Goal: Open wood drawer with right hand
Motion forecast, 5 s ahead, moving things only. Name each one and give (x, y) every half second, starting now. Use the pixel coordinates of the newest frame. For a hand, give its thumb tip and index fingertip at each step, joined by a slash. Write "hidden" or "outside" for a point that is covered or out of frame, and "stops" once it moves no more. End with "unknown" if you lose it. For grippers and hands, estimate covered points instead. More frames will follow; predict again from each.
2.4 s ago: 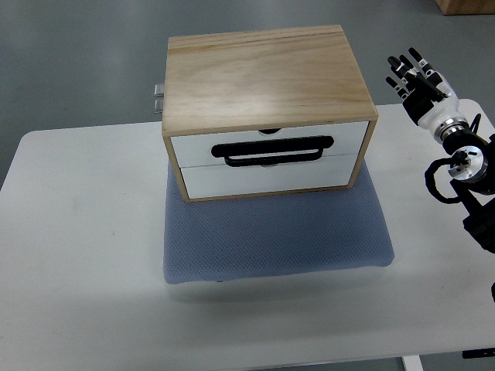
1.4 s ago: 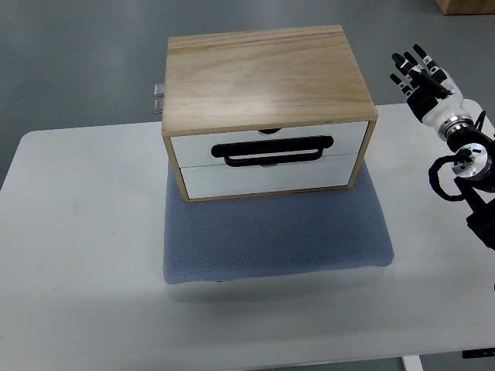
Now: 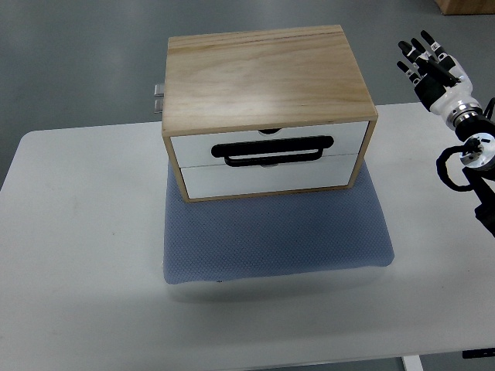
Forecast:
black and white robot hand: (402, 43)/(423, 32) outside outside (320, 17)/(298, 0) (308, 82)/(262, 19) (307, 162)/(248, 112) (301, 178)/(249, 132) (294, 188)/(245, 143) (287, 193)/(241, 147) (286, 194)/(244, 148) (290, 198)/(248, 152)

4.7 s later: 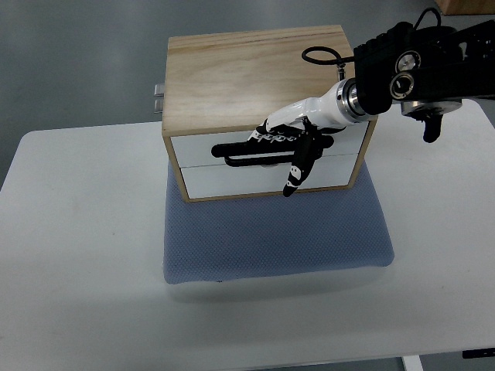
white-front wooden drawer with black handle: (270, 144) (270, 144) (273, 152) (276, 164) (277, 170) stops
black and white robot hand: (286, 195)/(245, 148) (292, 200)/(251, 155) (303, 212)/(257, 169) (317, 233)/(262, 196) (327, 245)/(265, 210) (325, 237)/(260, 200) (307, 201)/(241, 158) outside outside outside (401, 6)/(418, 0)

